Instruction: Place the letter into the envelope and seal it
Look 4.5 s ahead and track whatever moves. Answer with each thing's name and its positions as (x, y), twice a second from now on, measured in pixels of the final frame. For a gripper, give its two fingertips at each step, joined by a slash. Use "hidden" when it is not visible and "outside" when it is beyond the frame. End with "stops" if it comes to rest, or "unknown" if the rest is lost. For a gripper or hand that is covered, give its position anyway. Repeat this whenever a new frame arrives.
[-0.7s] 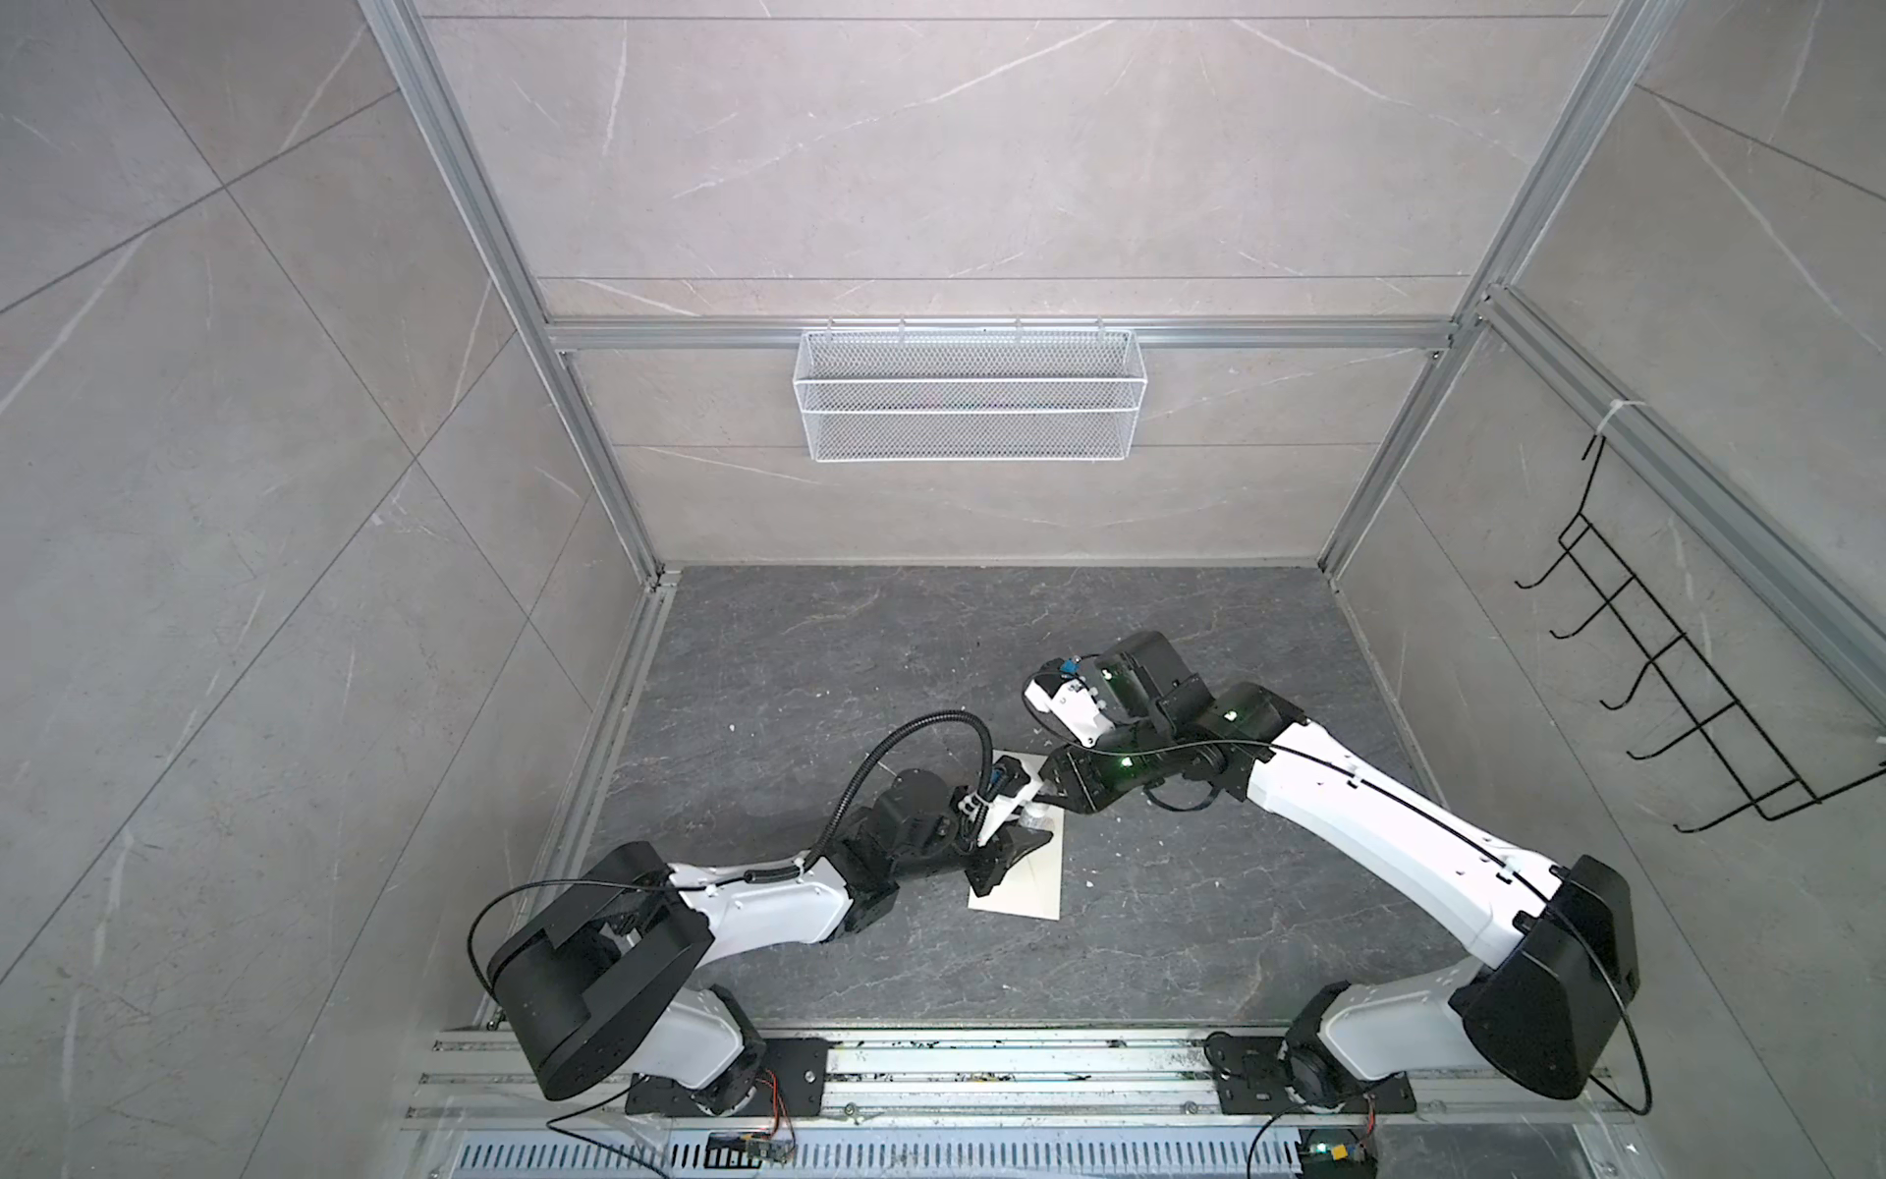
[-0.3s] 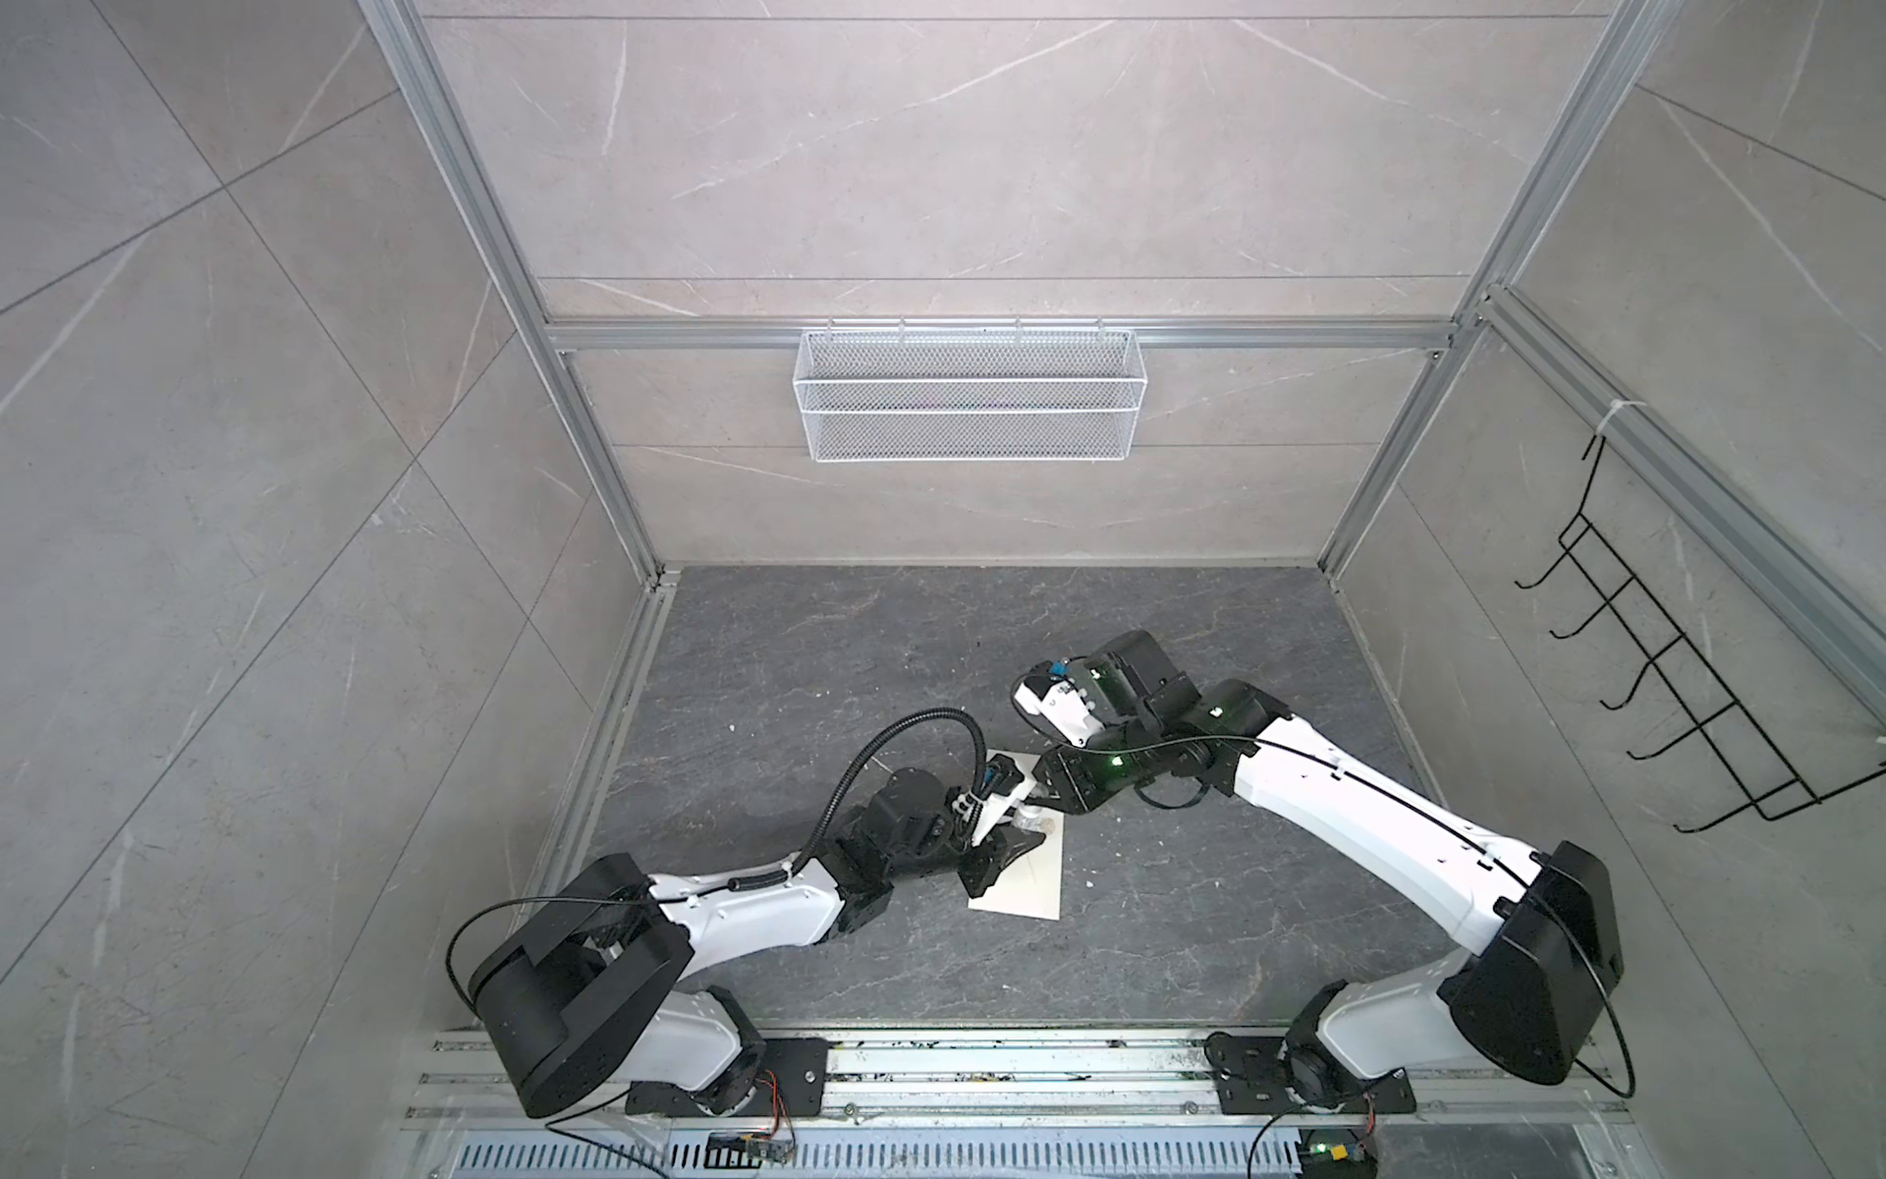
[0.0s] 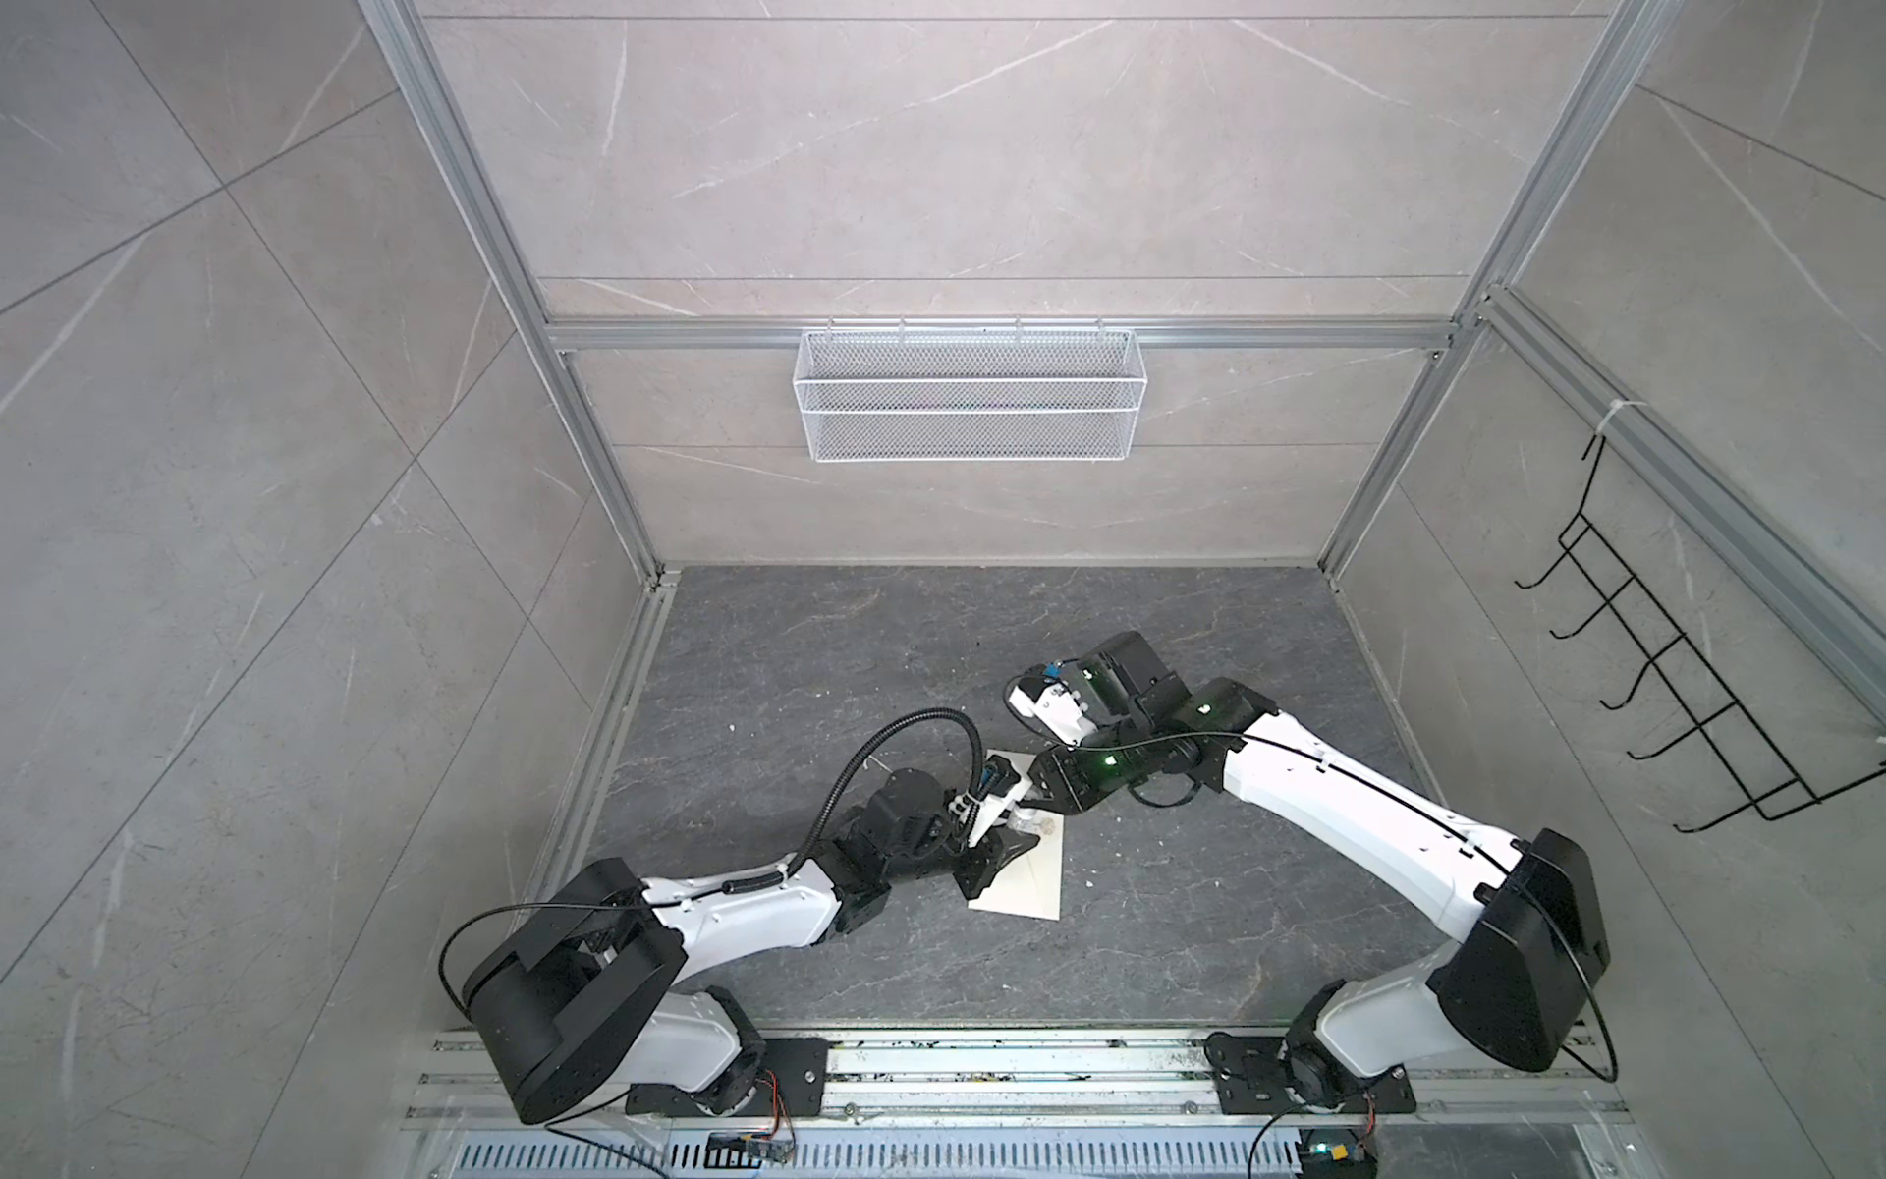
white glue stick: (1011, 805) (1004, 807) (998, 798) (986, 788) (947, 809) (909, 830) stops
robot's left gripper: (1029, 823)/(1039, 839) (1019, 826)/(1029, 841) (1023, 806)/(1034, 822) (983, 785)/(998, 795) (894, 823)/(911, 824) (896, 837)/(914, 836) (891, 833)/(927, 830) (784, 735)/(858, 730) (674, 802)/(748, 786) (703, 754)/(773, 746)
robot's right gripper: (1017, 802)/(1028, 796) (1008, 806)/(1019, 800) (998, 801)/(1018, 790) (1075, 727)/(1129, 698) (1108, 717)/(1182, 703) (1126, 724)/(1199, 715) (1125, 725)/(1200, 717) (1160, 720)/(1236, 722) (1188, 745)/(1263, 749) (1178, 729)/(1249, 727)

